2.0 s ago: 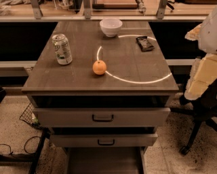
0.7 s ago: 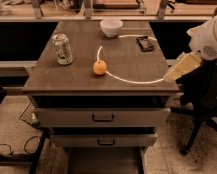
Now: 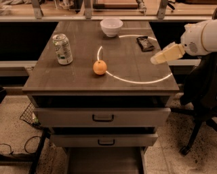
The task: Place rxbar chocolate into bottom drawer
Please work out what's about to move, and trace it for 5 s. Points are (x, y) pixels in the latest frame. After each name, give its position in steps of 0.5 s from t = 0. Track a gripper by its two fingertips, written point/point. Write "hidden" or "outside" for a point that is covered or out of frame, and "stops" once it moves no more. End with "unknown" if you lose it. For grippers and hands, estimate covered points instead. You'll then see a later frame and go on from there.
robot gripper with cream fingers: (154, 63)/(152, 59) (151, 56)/(151, 52) (148, 53)/(149, 50) (141, 49)/(142, 45) (134, 46)/(135, 43) (132, 47)/(135, 44) (130, 49)/(136, 43) (130, 49)/(138, 43) (131, 50)/(139, 42) (132, 50)/(140, 42) (134, 49)/(139, 43)

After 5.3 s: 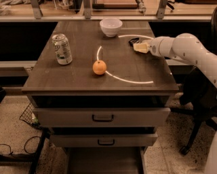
dark-wrapped chocolate rxbar: (139, 45) (138, 45) (138, 45) (138, 45) (138, 45) (142, 31) (142, 26) (152, 30) (161, 34) (185, 59) (198, 81)
robot gripper with cream fingers: (135, 48)/(138, 43) (135, 47)/(138, 43) (135, 47)/(138, 43) (135, 47)/(138, 43) (135, 47)/(138, 43) (139, 35)/(142, 30) (139, 30)/(142, 25) (149, 34)/(153, 28) (160, 39)/(165, 31) (183, 65)/(187, 55) outside

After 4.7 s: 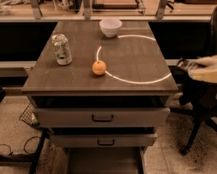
dark-wrapped chocolate rxbar: (192, 68) (201, 88) (210, 108) (212, 128) (202, 146) (192, 165) (180, 173) (178, 172) (163, 170) (143, 171) (128, 171)
robot gripper with cream fingers: (190, 74)/(194, 63) outside outside outside outside (189, 173)/(192, 166) (181, 173)/(184, 169) (178, 173)/(181, 167) (163, 173)/(165, 165) (142, 173)/(144, 166) (127, 173)/(129, 166)

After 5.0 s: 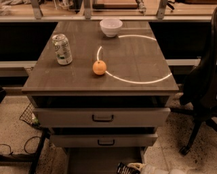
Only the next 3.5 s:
dark-wrapped chocolate rxbar: (128, 171) (125, 169) (116, 168) (104, 168) (96, 170) (96, 171) (96, 172) (97, 170)
robot gripper with cream fingers: (127, 173)/(129, 166) (126, 173)/(125, 164) (114, 173)/(116, 162) (103, 173)/(104, 162) (97, 173)/(96, 164) (97, 173)/(96, 166) (97, 173)/(95, 167) (96, 173)/(95, 164)

